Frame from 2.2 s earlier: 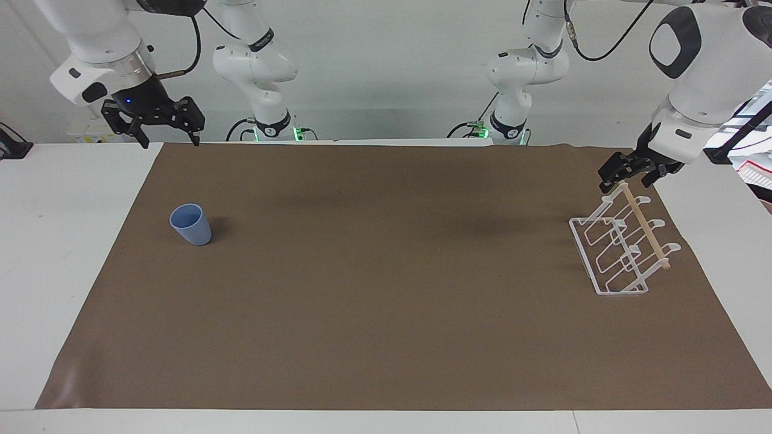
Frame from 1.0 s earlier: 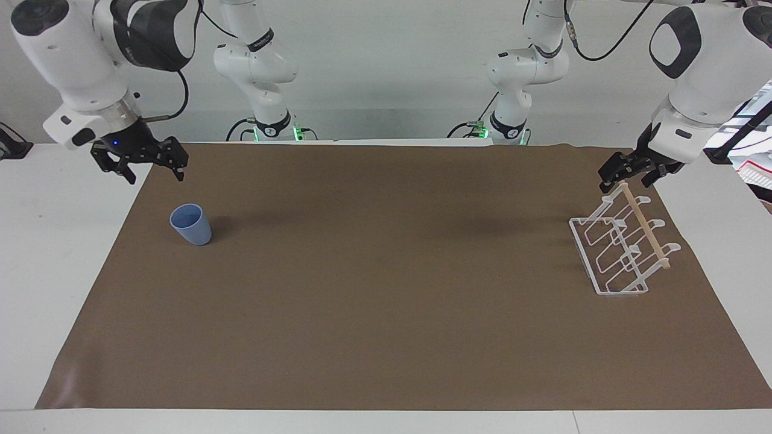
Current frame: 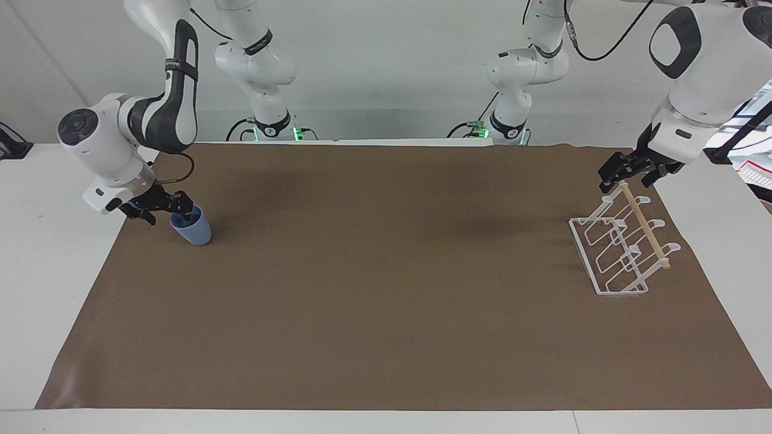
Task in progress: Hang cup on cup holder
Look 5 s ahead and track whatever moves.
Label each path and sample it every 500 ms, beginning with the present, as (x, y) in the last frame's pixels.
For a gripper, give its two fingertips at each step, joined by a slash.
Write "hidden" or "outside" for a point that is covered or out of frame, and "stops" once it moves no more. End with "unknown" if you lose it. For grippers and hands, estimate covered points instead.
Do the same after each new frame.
blue cup: (191, 224) (191, 224) (193, 224) (228, 206) (319, 175) (397, 154) (419, 152) (440, 149) stops
robot's left gripper: (607, 188)/(646, 183) (607, 188)/(646, 183) (607, 188)/(646, 183) (608, 188)/(647, 182) (603, 184)/(642, 179) (564, 184)/(594, 170) (550, 183)/(576, 167) (550, 183)/(576, 167) (545, 178)/(571, 161) (551, 168)/(574, 148) (508, 144)/(512, 114)
robot's right gripper: (156, 222)/(188, 219) (165, 228)/(191, 224) (179, 227)/(185, 226) (189, 217)/(191, 217) (322, 183)/(324, 182) (413, 157)/(414, 156) (434, 155)/(435, 154) stops

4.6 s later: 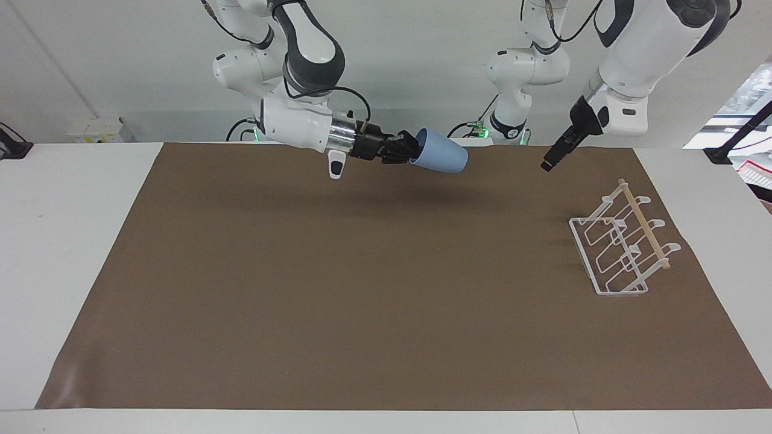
blue cup: (439, 151) (438, 151) (436, 152) (434, 152) (433, 152) (431, 150) (444, 160) (500, 175) (576, 196) (630, 216) (650, 233)
robot's left gripper: (544, 165)/(563, 143) (499, 144)/(499, 113) (456, 152)/(452, 120) (448, 167)/(442, 137) (434, 171)/(431, 146) (429, 169)/(428, 146) (433, 176)/(431, 153) (494, 195)/(497, 173) (569, 212)/(581, 187) (629, 233)/(634, 203) (655, 255)/(652, 224)
robot's right gripper: (431, 157)/(432, 157) (430, 158)/(431, 157) (429, 158)/(430, 157) (428, 159)/(429, 158) (427, 157)/(428, 157) (423, 162)/(427, 159) (382, 179)/(403, 166) (282, 202)/(312, 193) (193, 179)/(233, 179) (162, 148)/(208, 149) (167, 153)/(212, 153)

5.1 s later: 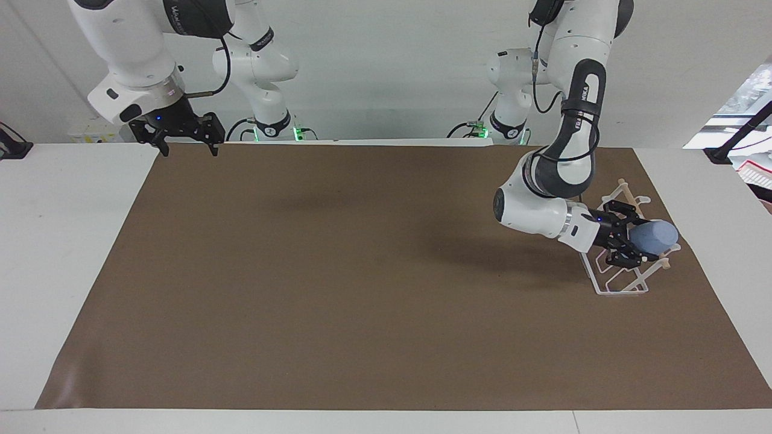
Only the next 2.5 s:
blue cup: (653, 237) (649, 241) (622, 260) stops
robot's left gripper: (659, 256)/(655, 226) (656, 259)/(652, 226) (647, 258)/(640, 222) (630, 238)/(636, 203) (600, 223)/(624, 197) (586, 185)/(626, 177)

